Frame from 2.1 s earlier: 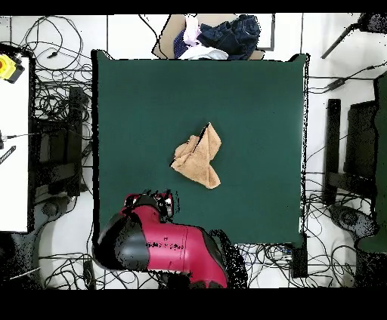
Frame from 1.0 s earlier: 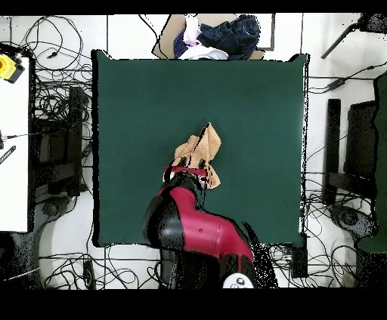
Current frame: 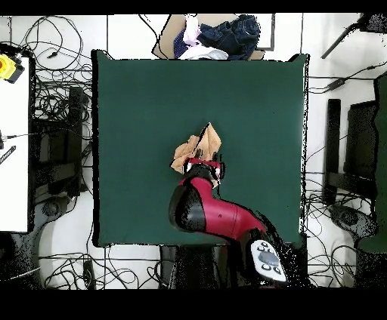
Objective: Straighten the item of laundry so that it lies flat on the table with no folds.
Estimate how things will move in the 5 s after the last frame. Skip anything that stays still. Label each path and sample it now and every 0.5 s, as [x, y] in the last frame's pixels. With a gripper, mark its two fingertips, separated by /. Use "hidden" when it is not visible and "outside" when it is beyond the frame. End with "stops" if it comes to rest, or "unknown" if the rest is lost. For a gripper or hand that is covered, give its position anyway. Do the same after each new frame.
gripper: [201, 152]/[212, 153] [194, 147]/[205, 148] [187, 145]/[198, 146] [187, 147]/[198, 148] [189, 147]/[200, 148] [191, 146]/[202, 147] [192, 139]/[204, 140] [196, 137]/[208, 138] [196, 137]/[207, 138] [194, 138]/[205, 138] [193, 138]/[204, 139]

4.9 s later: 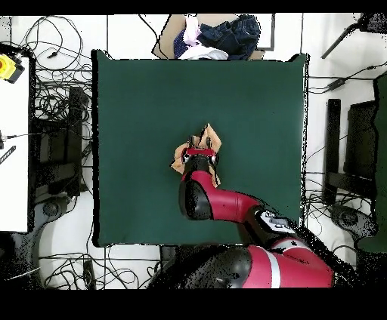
gripper: [193, 138]/[204, 139] [192, 139]/[203, 139] [192, 139]/[203, 139] [193, 136]/[204, 137] [196, 135]/[207, 135] [197, 135]/[208, 135] [194, 133]/[205, 133] [191, 134]/[202, 133] [197, 140]/[208, 139] [204, 145]/[215, 145] [208, 148]/[219, 148]

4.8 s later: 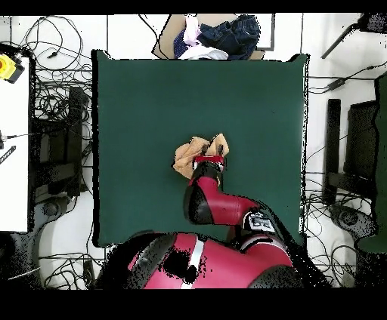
tan towel: [202, 159] [204, 160] [204, 160] [204, 161] [203, 162] [204, 166] [214, 182] [214, 181] [218, 187] stops
gripper: [206, 148]/[217, 147] [215, 147]/[220, 147] [218, 147]/[218, 147] [218, 149]/[218, 149] [214, 158]/[214, 158] [215, 174]/[215, 174] [223, 190]/[223, 190] [224, 206]/[224, 206] [229, 209]/[229, 209] [252, 203]/[252, 203] [253, 184]/[253, 184]

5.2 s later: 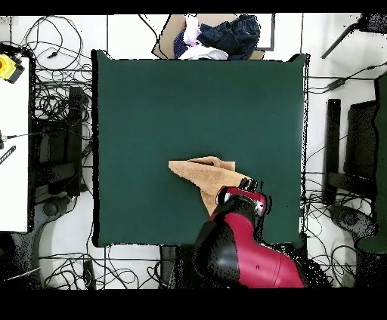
gripper: [249, 179]/[249, 179] [237, 176]/[250, 178] [234, 176]/[247, 178] [230, 175]/[242, 177] [225, 176]/[237, 178] [220, 179]/[231, 180] [217, 181]/[228, 183] [215, 185]/[226, 186] [215, 185]/[226, 186] [218, 182]/[229, 183] [219, 178]/[229, 180]

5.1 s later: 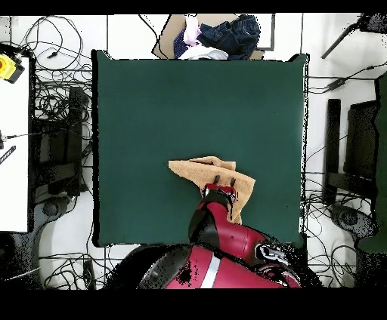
gripper: [219, 178]/[229, 179] [219, 176]/[230, 177] [220, 175]/[228, 176] [224, 176]/[224, 176] [220, 175]/[227, 175] [221, 175]/[232, 176] [223, 173]/[233, 174] [229, 169]/[239, 170] [236, 169]/[247, 171] [232, 174]/[243, 176] [228, 177]/[238, 179]

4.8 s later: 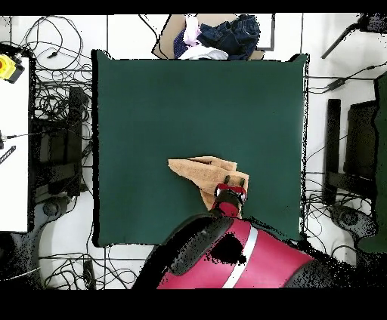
gripper: [228, 179]/[238, 180] [228, 177]/[238, 179] [228, 178]/[238, 179] [233, 179]/[233, 179] [234, 179]/[234, 179] [236, 188]/[236, 188] [237, 189]/[237, 189] [238, 185]/[249, 186] [239, 187]/[251, 189] [239, 187]/[250, 189] [235, 187]/[246, 188]

